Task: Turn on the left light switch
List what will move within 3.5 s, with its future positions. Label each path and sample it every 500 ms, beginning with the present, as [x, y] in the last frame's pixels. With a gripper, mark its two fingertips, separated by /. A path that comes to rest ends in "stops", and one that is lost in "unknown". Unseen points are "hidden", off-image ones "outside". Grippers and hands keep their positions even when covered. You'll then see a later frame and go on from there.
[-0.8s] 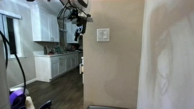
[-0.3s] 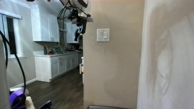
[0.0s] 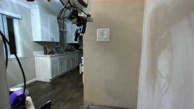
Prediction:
black robot gripper: [75, 41]/[81, 39] [78, 42]/[82, 41] [84, 41]/[87, 41] [91, 41]/[93, 40] [97, 39]/[98, 38] [99, 36]/[100, 35] [99, 34]/[100, 33] [99, 34]/[100, 33]

